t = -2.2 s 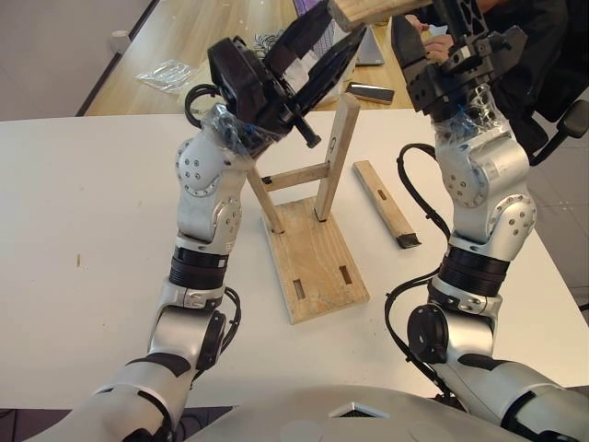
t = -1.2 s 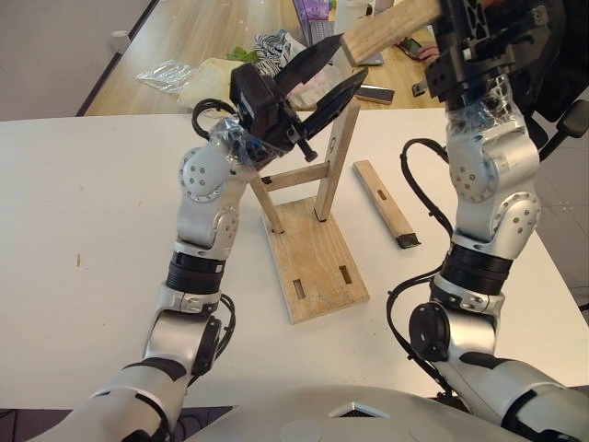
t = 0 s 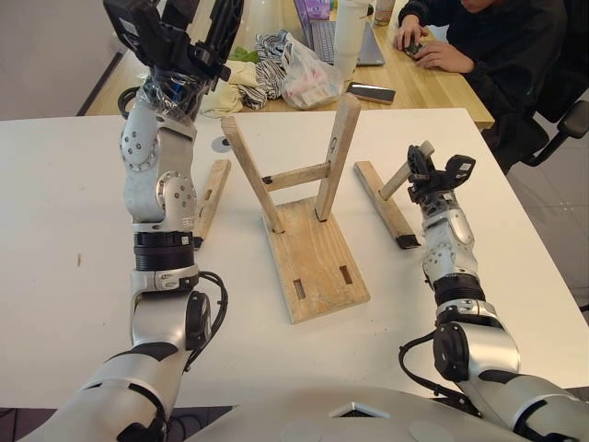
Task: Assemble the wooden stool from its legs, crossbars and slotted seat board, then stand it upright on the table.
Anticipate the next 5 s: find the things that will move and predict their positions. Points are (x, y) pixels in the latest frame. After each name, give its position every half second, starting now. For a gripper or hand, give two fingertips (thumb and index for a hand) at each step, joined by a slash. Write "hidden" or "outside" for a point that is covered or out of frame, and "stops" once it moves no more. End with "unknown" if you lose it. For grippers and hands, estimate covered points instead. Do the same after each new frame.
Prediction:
short wooden crossbar: (407, 171) (397, 173) (398, 177) (408, 173) (437, 104) (460, 31) (447, 55) (433, 69) (416, 63) (394, 127) (409, 238)
slotted wooden leg with black tip: (386, 203) (385, 205) (387, 207) (394, 203) (392, 139) (369, 62) (352, 76) (341, 89) (330, 86) (302, 109) (289, 172)
left gripper: (201, 0)/(242, 0) (204, 0)/(244, 0) (200, 0)/(240, 0) (196, 0)/(238, 0) (251, 27)/(283, 25) (328, 50)/(346, 43) (333, 48)/(351, 40) (339, 66)/(356, 62) (331, 66)/(345, 61) (301, 96)/(316, 95) (285, 167)/(305, 176)
right gripper: (415, 162)/(411, 146) (403, 165)/(396, 152) (401, 186)/(386, 184) (408, 202)/(386, 208) (411, 150)/(390, 155) (387, 85)/(368, 94) (367, 103)/(350, 113) (356, 119)/(341, 128) (359, 120)/(345, 131) (396, 128)/(386, 137) (433, 151)/(423, 154)

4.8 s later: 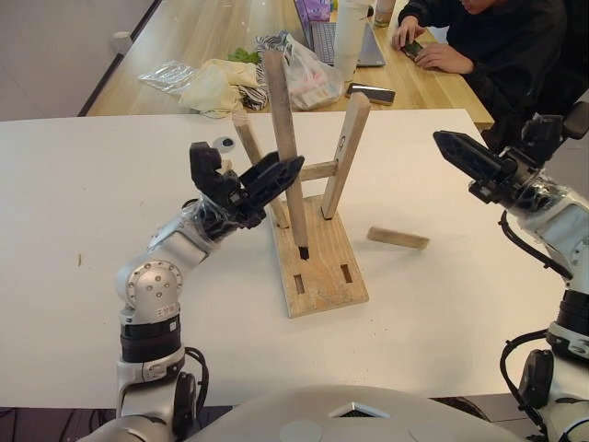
wooden stool seat with two legs and crossbar: (308, 221) (308, 221) (308, 221) (308, 221) (308, 221) (320, 203) stops
short wooden crossbar: (399, 239) (424, 237) (425, 237) (425, 237) (425, 237) (425, 237) (425, 237) (424, 244) (425, 246) (420, 240) (387, 231)
slotted wooden leg with black tip: (287, 155) (292, 199) (290, 219) (286, 235) (277, 256) (270, 231) stops
left gripper: (283, 152)/(304, 158) (287, 190)/(306, 202) (282, 210)/(303, 220) (282, 235)/(303, 257) (275, 253)/(297, 279) (260, 247)/(263, 271) (228, 208)/(240, 237) (224, 194)/(241, 220) (221, 193)/(239, 218) (222, 197)/(240, 222) (232, 216)/(250, 239)
right gripper: (443, 132)/(433, 134) (419, 179)/(407, 184) (416, 181)/(403, 186) (419, 184)/(405, 191) (410, 190)/(394, 196) (411, 192)/(395, 195) (440, 217)/(415, 231) (428, 238)/(409, 255) (439, 248)/(424, 264) (440, 246)/(429, 257) (414, 229)/(407, 244)
hand on the left: (411, 41)/(402, 46) (411, 41)/(401, 46) (417, 45)/(404, 50) (411, 51)/(399, 56) (416, 54)/(405, 60) (411, 44)/(400, 49) (407, 37)/(399, 41) (410, 41)/(402, 45) (410, 47)/(403, 51) (413, 50)/(401, 55) (409, 41)/(402, 47)
hand on the right: (424, 48)/(414, 60) (423, 49)/(412, 61) (423, 51)/(412, 63) (422, 55)/(412, 67) (421, 54)/(412, 70) (421, 50)/(410, 64) (422, 47)/(411, 60) (438, 35)/(429, 43) (477, 0)/(466, 0) (485, 0)/(473, 0) (488, 0)/(479, 0)

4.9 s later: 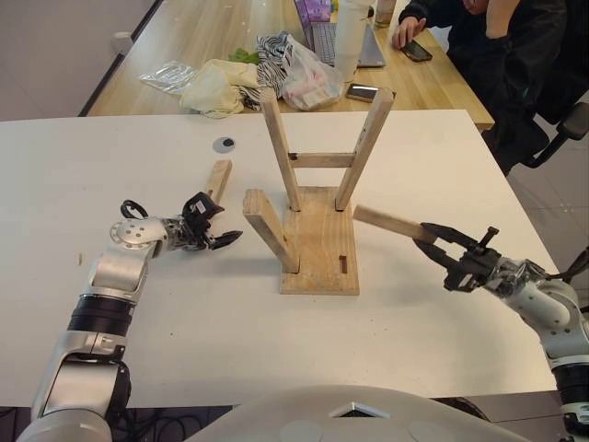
short wooden crossbar: (396, 225) (357, 249) (339, 242) (334, 245) (329, 246) (328, 247) (328, 248) (329, 249) (336, 240) (340, 234) (339, 235)
slotted wooden leg with black tip: (270, 231) (270, 231) (271, 232) (269, 244) (268, 253) (267, 253) (266, 253) (266, 243) (278, 238) (284, 236) (285, 235)
left gripper: (225, 209)/(243, 232) (257, 235)/(274, 258) (264, 222)/(280, 245) (269, 213)/(288, 236) (265, 205)/(288, 228) (239, 225)/(247, 259) (264, 232)/(269, 267) (266, 232)/(282, 262) (275, 227)/(293, 254) (279, 224)/(300, 250) (280, 224)/(301, 250)
right gripper: (421, 224)/(412, 239) (389, 243)/(386, 256) (370, 234)/(368, 247) (362, 233)/(362, 246) (356, 231)/(358, 244) (355, 231)/(357, 245) (354, 233)/(356, 246) (355, 234)/(357, 247) (362, 225)/(364, 238) stops
hand on the right: (489, 0)/(480, 0) (474, 7)/(465, 9) (424, 36)/(417, 45) (425, 43)/(417, 53) (425, 49)/(416, 60) (422, 45)/(412, 60) (422, 48)/(413, 60) stops

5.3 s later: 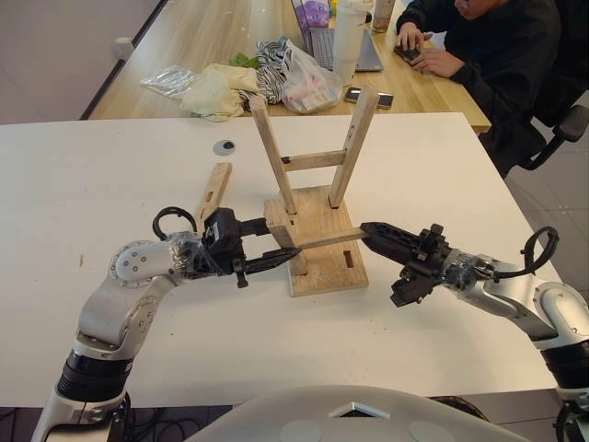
short wooden crossbar: (338, 237) (339, 237) (350, 236) (350, 236) (350, 236) (350, 236) (345, 236) (340, 236) stops
slotted wooden leg with black tip: (208, 204) (208, 204) (208, 204) (208, 204) (208, 204) (209, 186) (256, 130) (336, 74) (357, 74) (382, 108) (401, 156)
left gripper: (281, 225)/(302, 250) (283, 226)/(304, 253) (291, 227)/(311, 255) (250, 209)/(269, 241) (210, 209)/(232, 223) (195, 199)/(220, 200) (235, 146)/(256, 154) (304, 94)/(320, 112) (314, 103)/(330, 123) (275, 143)/(286, 165) (259, 201)/(266, 230)
right gripper: (361, 226)/(362, 239) (361, 224)/(362, 239) (365, 227)/(357, 247) (476, 191)/(471, 238) (510, 115)/(557, 142) (505, 69)/(587, 77) (452, 71)/(498, 80) (365, 88)/(359, 82) (351, 72)/(356, 61) (373, 97)/(374, 98) (393, 146)/(388, 153)
hand on the left: (421, 44)/(411, 50) (409, 41)/(403, 45) (411, 50)/(400, 55) (409, 46)/(400, 50) stops

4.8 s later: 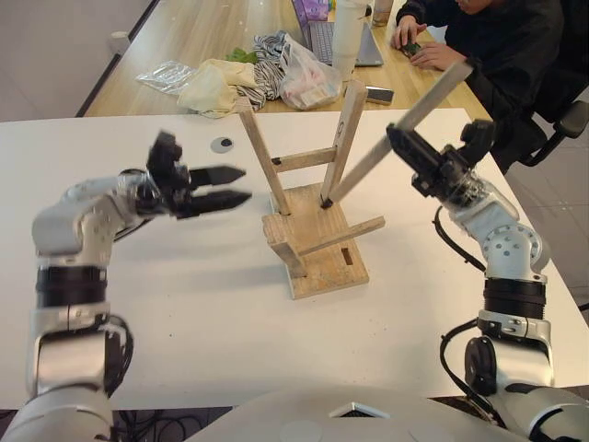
wooden stool seat with two legs and crossbar: (315, 201) (313, 202) (296, 203) stops
short wooden crossbar: (341, 237) (339, 238) (306, 233) (305, 239) (304, 237) (304, 236) (307, 237) (309, 238) (308, 238) (308, 235) (303, 223)
slotted wooden leg with black tip: (283, 245) (282, 245) (248, 233) (245, 237) (246, 235) (246, 234) (248, 235) (248, 237) (249, 238) (250, 234) (247, 222)
slotted wooden leg with black tip: (399, 134) (405, 189) (389, 218) (386, 222) (381, 226) (379, 223) (376, 223) (367, 224) stops
left gripper: (246, 172)/(252, 194) (279, 244)/(287, 284) (281, 231)/(284, 259) (281, 235)/(280, 262) (281, 234)/(280, 260) (281, 233)/(280, 259) (283, 234)/(283, 260) (282, 235)/(284, 261) (282, 236)/(284, 261) (276, 231)/(279, 259) (246, 209)/(254, 246)
right gripper: (391, 124)/(387, 129) (397, 179)/(391, 190) (379, 208)/(373, 226) (373, 212)/(369, 235) (368, 216)/(365, 242) (364, 213)/(362, 240) (362, 216)/(361, 243) (352, 216)/(352, 244) stops
hand on the left: (412, 41)/(403, 46) (407, 43)/(399, 48) (414, 45)/(405, 50) (412, 48)/(402, 54) (400, 44)/(393, 48) (404, 47)/(396, 52) (412, 53)/(401, 58) (413, 53)/(403, 59) (414, 53)/(404, 58) (416, 50)/(407, 54) (410, 46)/(401, 51)

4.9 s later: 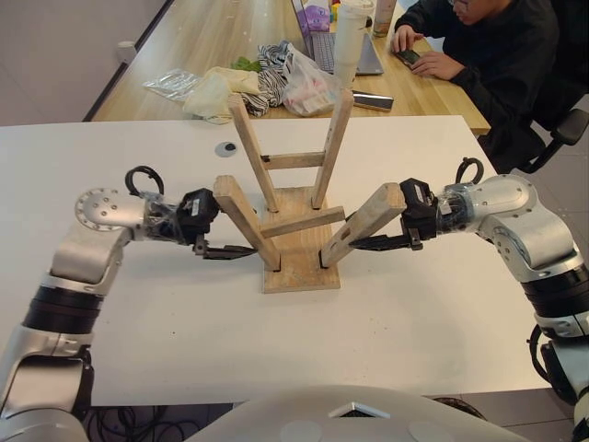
wooden stool seat with two legs and crossbar: (296, 201) (296, 201) (296, 201) (296, 201) (296, 201) (295, 200) (294, 199) (295, 193) (296, 188) (290, 183) (281, 180)
short wooden crossbar: (303, 223) (303, 225) (304, 226) (304, 226) (303, 225) (301, 225) (301, 229) (301, 226) (297, 218) (286, 214) (276, 212)
slotted wooden leg with black tip: (247, 222) (247, 224) (248, 225) (248, 225) (247, 225) (245, 225) (244, 226) (244, 218) (244, 209) (236, 202) (225, 200)
slotted wooden leg with black tip: (364, 225) (364, 225) (364, 226) (364, 226) (363, 226) (360, 225) (359, 224) (356, 219) (351, 213) (329, 207) (318, 203)
left gripper: (248, 215)/(258, 250) (238, 182)/(240, 230) (225, 97)/(227, 171) (265, 67)/(267, 151) (330, 188)/(323, 232) (312, 211)/(304, 232) (309, 220)/(305, 235) (308, 216)/(304, 232) (307, 211)/(302, 227) (295, 207)/(291, 222) (284, 205)/(279, 221)
right gripper: (349, 217)/(349, 245) (349, 218)/(349, 245) (349, 218)/(349, 245) (349, 218)/(349, 245) (348, 218)/(347, 246) (347, 218)/(346, 245) (344, 217)/(343, 243) (342, 213)/(341, 238) (339, 207)/(335, 231) (328, 201)/(316, 226) (318, 198)/(307, 223)
hand on the right: (421, 56)/(410, 68) (421, 57)/(410, 69) (420, 56)/(410, 69) (420, 55)/(410, 70) (419, 55)/(410, 69) (418, 56)/(409, 68) (417, 54)/(408, 68) (417, 56)/(408, 68) (417, 58)/(407, 69) (414, 54)/(405, 67) (410, 49)/(400, 63)

